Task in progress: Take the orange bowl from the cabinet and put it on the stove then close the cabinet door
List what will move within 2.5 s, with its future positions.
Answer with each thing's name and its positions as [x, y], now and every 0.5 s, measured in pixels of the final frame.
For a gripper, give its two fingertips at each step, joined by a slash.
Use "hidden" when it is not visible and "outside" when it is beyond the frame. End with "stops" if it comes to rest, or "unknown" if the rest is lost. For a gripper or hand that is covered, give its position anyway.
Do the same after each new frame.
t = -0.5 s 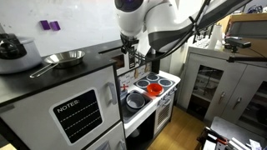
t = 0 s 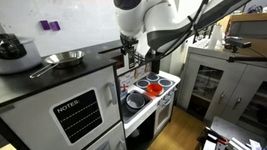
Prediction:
black robot gripper: [131, 64]/[139, 53] [139, 66]/[149, 55] [148, 67]/[160, 56] [163, 71]/[178, 61] [171, 73]/[186, 66] [171, 73]/[186, 66]

